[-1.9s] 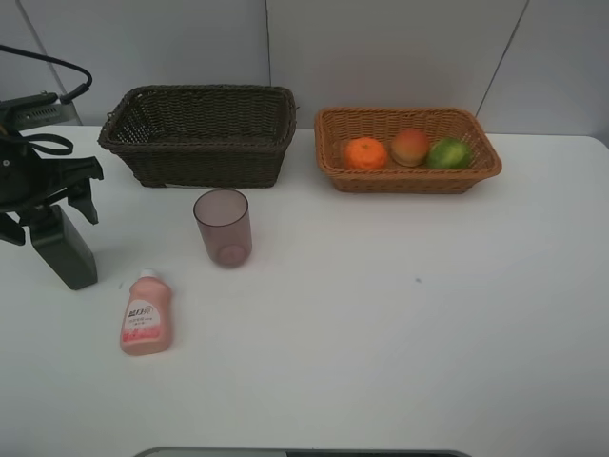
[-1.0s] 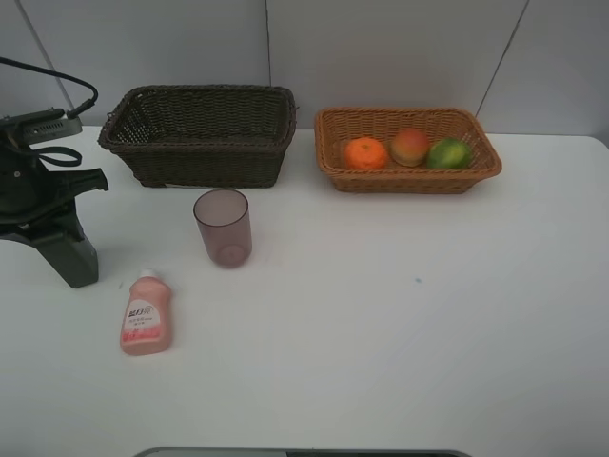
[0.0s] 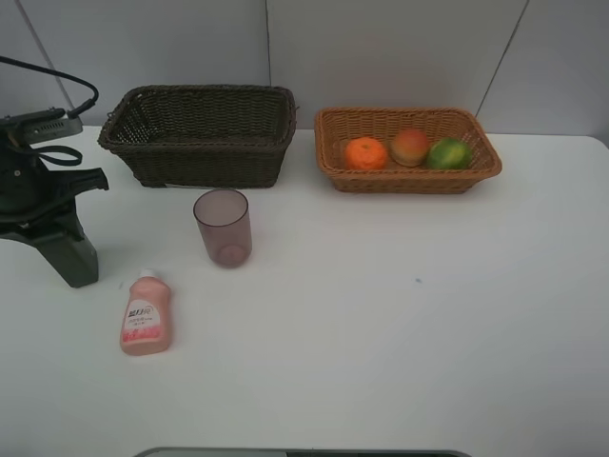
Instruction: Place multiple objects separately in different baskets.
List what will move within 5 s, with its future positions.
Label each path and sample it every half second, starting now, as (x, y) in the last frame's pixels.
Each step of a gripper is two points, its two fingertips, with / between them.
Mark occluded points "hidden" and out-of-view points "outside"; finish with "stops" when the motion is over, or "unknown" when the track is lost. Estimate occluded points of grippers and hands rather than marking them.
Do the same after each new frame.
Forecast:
dark green bottle: (63, 243) (83, 168) (103, 93) (160, 65) (187, 92) (196, 114) stops
black robot gripper: (40, 248)/(80, 239) (59, 167)/(101, 161) (79, 87)/(121, 82) (140, 64)/(178, 60) (172, 95)/(205, 91) (179, 116)/(212, 113) (170, 117)/(218, 113) (159, 130)/(212, 132) (147, 146)/(205, 155) (150, 179)/(204, 197) (163, 189)/(216, 208)

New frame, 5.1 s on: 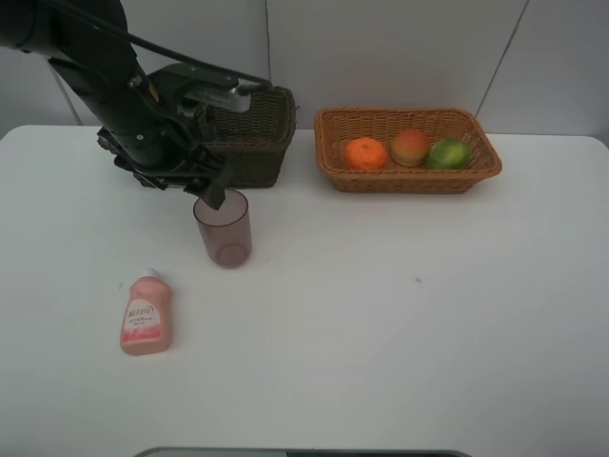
translucent mauve cup: (224, 228) (224, 228) (224, 228) (220, 228) (218, 216) (216, 201) (203, 176) (154, 116) (120, 72) (136, 86) (153, 116)
black robot gripper: (166, 189)/(219, 208) (177, 207)/(229, 222) (184, 207)/(233, 222) (198, 222)/(219, 224) (198, 213)/(213, 213) (195, 199)/(210, 198) (181, 173)/(195, 172) (129, 113)/(143, 112) (93, 71)/(106, 69) (107, 88)/(120, 88) (121, 112)/(137, 111)

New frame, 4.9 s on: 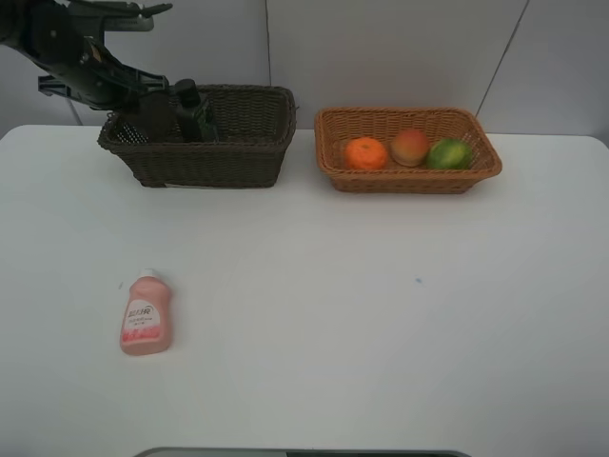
black robot gripper: (125, 112)/(137, 111) (108, 111)/(137, 109) (92, 110)/(137, 107) (64, 105)/(122, 102) (42, 150)/(112, 148) (37, 235)/(113, 230) (52, 282)/(127, 275) (81, 301)/(152, 296) (110, 321)/(178, 317) (118, 323)/(172, 321) (120, 322)/(170, 321)

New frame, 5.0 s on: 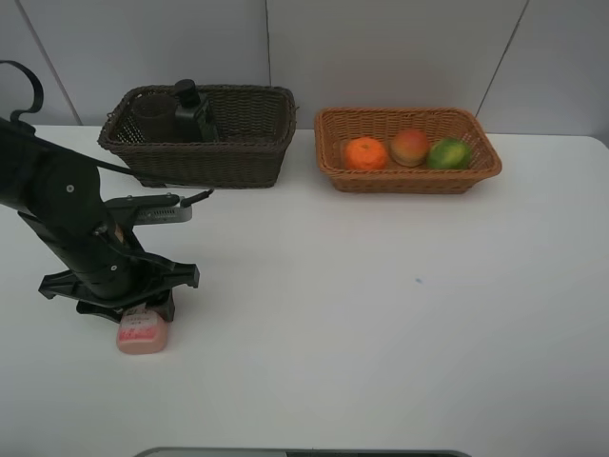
pink bottle with white cap: (145, 312) (147, 297) (150, 282) (161, 211) (184, 102) (208, 71) (227, 91) (245, 109) (245, 137) (245, 142) (245, 142)
black robot gripper: (120, 322)/(170, 321) (122, 308)/(173, 307) (125, 293)/(176, 292) (135, 224)/(186, 224) (160, 116)/(208, 118) (187, 83)/(230, 86) (211, 100)/(248, 105) (234, 116)/(265, 123) (227, 118)/(267, 123) (213, 78)/(243, 77) (93, 47)/(142, 55)

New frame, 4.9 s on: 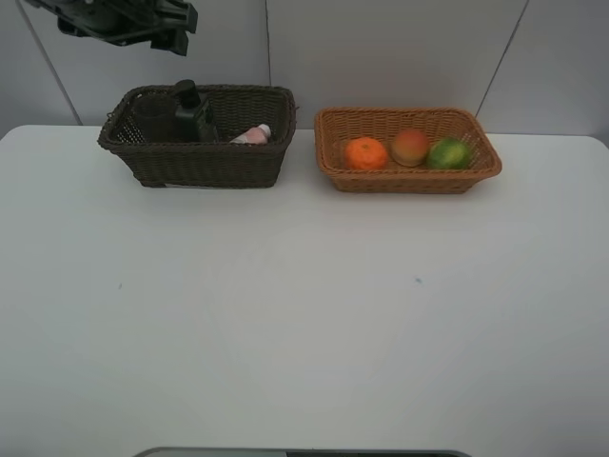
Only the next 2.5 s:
black robot gripper: (124, 44)/(184, 54) (0, 55)/(18, 59) outside outside outside outside

